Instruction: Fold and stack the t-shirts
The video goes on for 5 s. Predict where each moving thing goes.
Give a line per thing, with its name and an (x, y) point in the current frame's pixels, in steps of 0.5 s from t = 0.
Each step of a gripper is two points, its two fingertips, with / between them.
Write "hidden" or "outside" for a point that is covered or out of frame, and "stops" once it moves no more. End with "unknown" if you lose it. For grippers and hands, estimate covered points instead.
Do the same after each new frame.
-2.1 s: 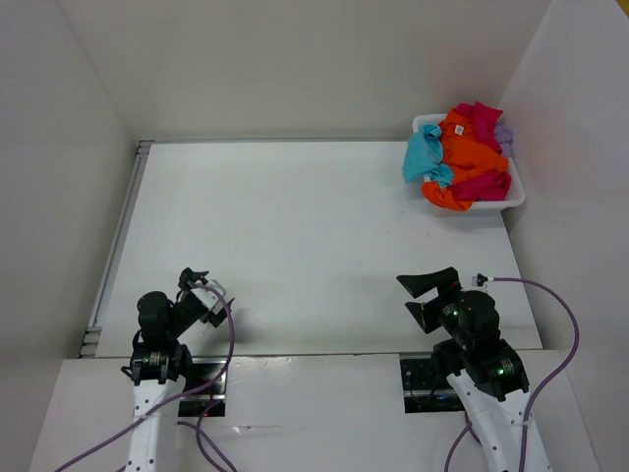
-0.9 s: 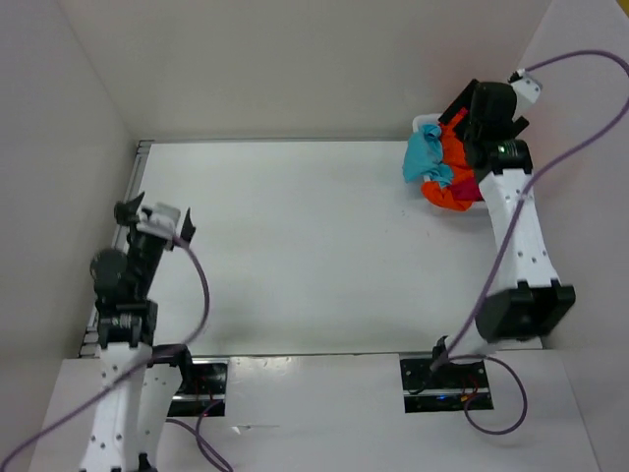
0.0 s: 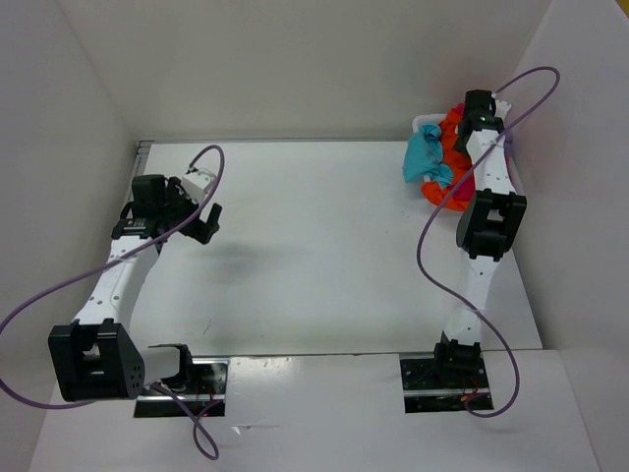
orange t-shirt: (464, 162) (464, 162) (465, 158) (411, 167) (356, 176) (321, 203) (308, 246) (306, 246) (301, 245) (288, 246) (273, 248)
robot's left gripper: (192, 209)/(218, 226) (192, 214)/(218, 231) (188, 210)/(215, 228) (180, 203)/(210, 221) (160, 198)/(195, 211) (165, 182)/(198, 201) (277, 250)/(283, 280) (294, 279)/(301, 300) (301, 287)/(301, 287) (240, 257)/(240, 257) (237, 278)/(237, 278)
robot's right gripper: (467, 154)/(483, 162) (471, 160)/(471, 160) (481, 126)/(481, 126) (536, 48)/(536, 48) (388, 32)/(388, 32) (339, 166)/(371, 175) (358, 195)/(383, 204) (349, 219)/(371, 227) (347, 217)/(367, 224) (325, 190)/(348, 195) (283, 216)/(307, 211)

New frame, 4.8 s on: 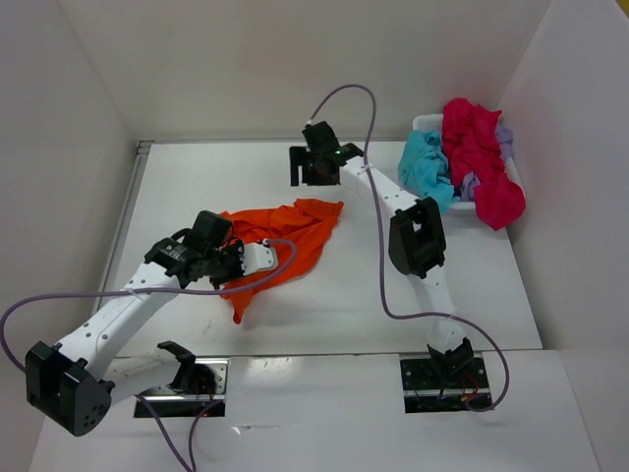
orange t-shirt: (274, 247) (271, 251) (265, 212) (279, 233) (283, 239) (283, 239) (284, 240) stops
robot's left gripper: (238, 273)/(238, 273) (233, 276)/(233, 276) (186, 205)/(186, 205) (197, 261)/(197, 261) (200, 267)/(204, 291) (214, 282)/(213, 306) (214, 283)/(214, 306) (232, 275)/(230, 300) (244, 286)/(242, 304) (234, 291)/(234, 299) (234, 297)/(234, 297)
robot's right gripper: (292, 185)/(316, 184) (303, 223)/(304, 222) (341, 168)/(341, 168) (363, 236)/(363, 236) (344, 215)/(369, 219) (367, 244)/(386, 247) (368, 246)/(368, 246) (399, 223)/(399, 223) (398, 232)/(398, 232) stops

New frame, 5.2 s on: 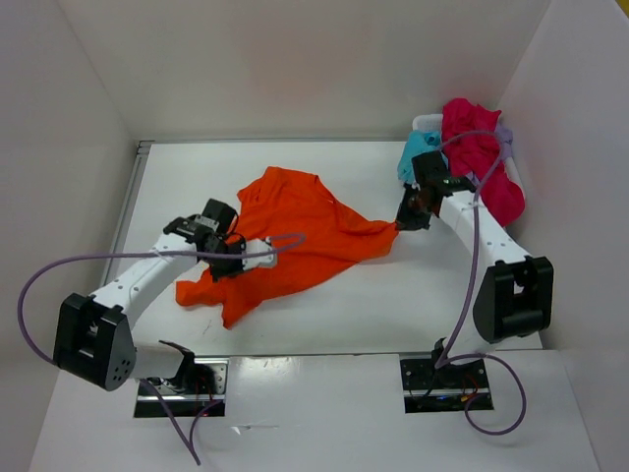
orange t-shirt: (286, 243) (278, 213) (288, 204) (298, 195) (289, 142) (287, 176) (280, 239) (277, 247) (277, 240) (277, 235) (277, 234)
robot's left gripper: (235, 275)/(235, 275) (155, 99)/(155, 99) (190, 244)/(190, 244) (182, 197)/(182, 197) (145, 102)/(145, 102) (169, 237)/(169, 237) (164, 284)/(164, 284) (165, 290)/(165, 290) (167, 283)/(167, 283) (166, 266)/(166, 266) (161, 264)/(172, 283)
robot's right gripper: (398, 227)/(398, 227) (424, 76)/(424, 76) (371, 274)/(371, 274) (363, 165)/(363, 165) (418, 56)/(418, 56) (375, 260)/(375, 260) (358, 271)/(358, 271) (357, 251)/(357, 251) (360, 244)/(360, 244) (366, 236)/(366, 236) (359, 222)/(384, 229)

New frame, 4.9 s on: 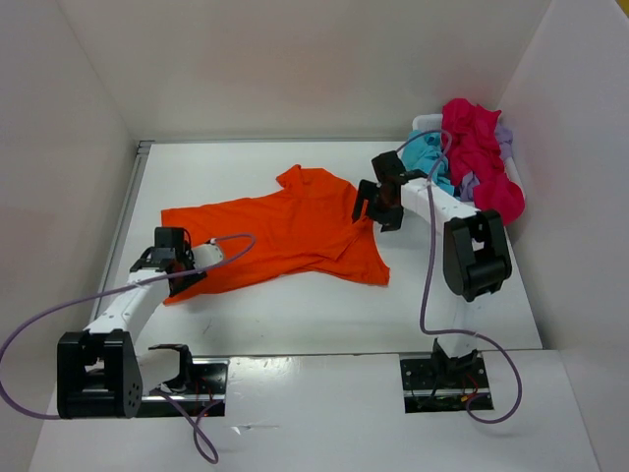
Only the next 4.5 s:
orange t-shirt: (277, 234) (277, 234) (282, 236) (287, 239) (285, 244) stops
robot's left gripper: (164, 266)/(174, 284) (169, 284)/(179, 305) (171, 299)/(171, 299) (166, 286)/(168, 291) (153, 269)/(162, 291) (285, 207)/(287, 233) (347, 264)/(346, 271) (351, 276)/(350, 282) (350, 269)/(349, 273) (347, 268)/(344, 279)
robot's right gripper: (355, 222)/(380, 229) (371, 262)/(393, 271) (381, 278)/(381, 278) (397, 277)/(407, 281) (398, 266)/(405, 268) (380, 267)/(380, 267) (389, 270)/(389, 270) stops

